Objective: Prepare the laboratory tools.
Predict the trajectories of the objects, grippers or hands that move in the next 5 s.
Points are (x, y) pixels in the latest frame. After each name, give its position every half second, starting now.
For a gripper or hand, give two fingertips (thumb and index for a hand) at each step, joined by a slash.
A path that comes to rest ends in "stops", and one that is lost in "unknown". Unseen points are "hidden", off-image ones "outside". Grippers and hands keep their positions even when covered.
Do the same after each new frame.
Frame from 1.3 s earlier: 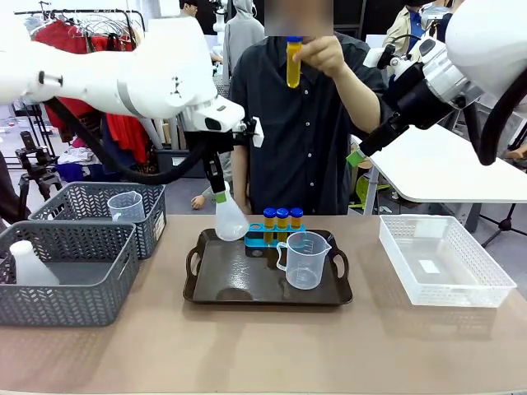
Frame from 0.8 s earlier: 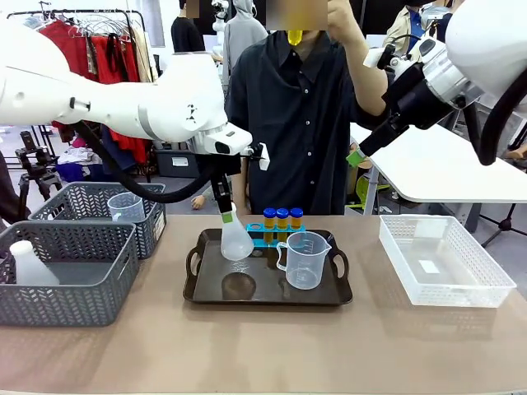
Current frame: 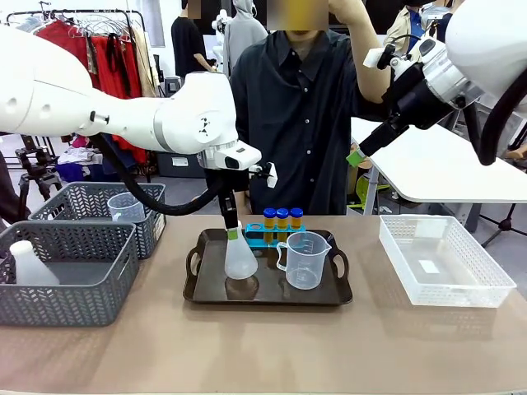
blue-capped test tube with yellow liquid: (298, 6) (301, 17) (295, 58) (266, 117) (255, 192) (255, 217) (256, 225) stops
hand on the left: (251, 216)/(246, 230) (252, 217)/(247, 230) (252, 218)/(247, 231) (251, 220)/(246, 233) (250, 225)/(245, 237) (251, 226)/(246, 238) (254, 226)/(249, 238) (257, 224)/(251, 236) (259, 222)/(254, 235) (261, 215)/(257, 228) (259, 202)/(261, 213)
hand on the right: outside outside (301, 36)/(293, 28) (272, 98)/(259, 94) (259, 173)/(250, 174) (257, 200)/(249, 201) (271, 210)/(264, 213) (304, 215)/(299, 222) (336, 219)/(335, 230) (355, 222)/(357, 235) outside
robot's left gripper: (234, 238)/(233, 230) (234, 244)/(232, 236) (235, 243)/(232, 231) (235, 239)/(231, 222) (231, 228)/(227, 211) (216, 214)/(212, 197) (187, 187)/(187, 174) (164, 155)/(166, 141) (172, 159)/(173, 144) stops

